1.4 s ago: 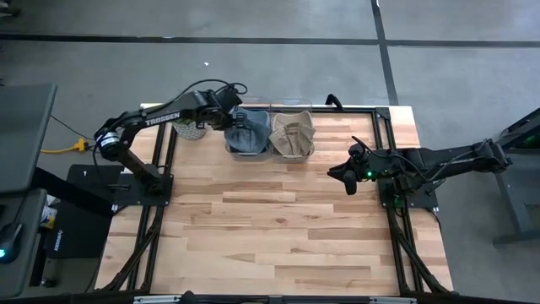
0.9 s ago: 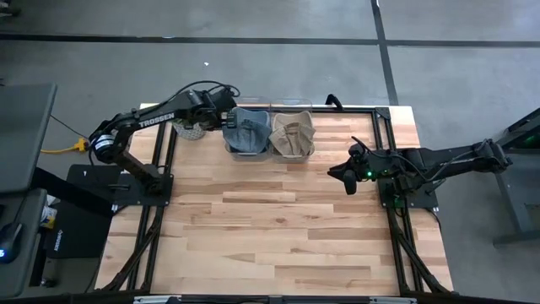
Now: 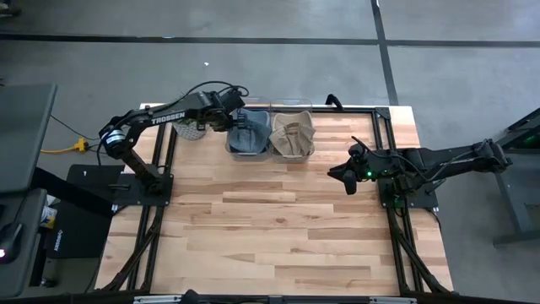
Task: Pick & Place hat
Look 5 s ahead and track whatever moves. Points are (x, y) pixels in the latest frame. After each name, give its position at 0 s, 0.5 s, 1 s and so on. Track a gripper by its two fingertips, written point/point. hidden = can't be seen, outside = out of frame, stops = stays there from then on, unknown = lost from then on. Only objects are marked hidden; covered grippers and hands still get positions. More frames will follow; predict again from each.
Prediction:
robot's left gripper: (228, 126)/(228, 126) (231, 131)/(231, 131) (222, 127)/(222, 127) (240, 129)/(240, 129) (248, 135)/(248, 135) (247, 143)/(247, 143) (255, 130)/(255, 130) (262, 124)/(262, 124) (290, 145)/(290, 145) (300, 151)/(300, 151) (311, 160)/(311, 160)
robot's right gripper: (327, 174)/(329, 171) (327, 176)/(329, 173) (327, 176)/(329, 173) (328, 176)/(329, 173) (328, 176)/(330, 173) (328, 177)/(330, 174) (328, 178)/(330, 175) (328, 179)/(330, 176) (329, 184)/(330, 180) (341, 178)/(341, 174) (361, 162)/(360, 157)

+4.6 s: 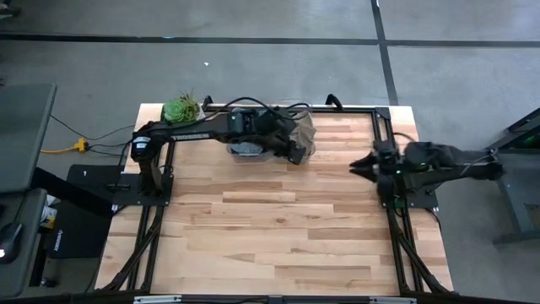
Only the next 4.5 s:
robot's left gripper: (301, 153)/(301, 153) (310, 161)/(310, 161) (285, 157)/(285, 157) (250, 155)/(250, 155) (223, 154)/(223, 154) (218, 160)/(218, 160) (213, 167)/(213, 167) (214, 169)/(214, 169) (213, 162)/(213, 162) (213, 162)/(213, 162)
robot's right gripper: (347, 174)/(347, 169) (357, 164)/(356, 160) (346, 163)/(346, 159) (344, 161)/(344, 157) stops

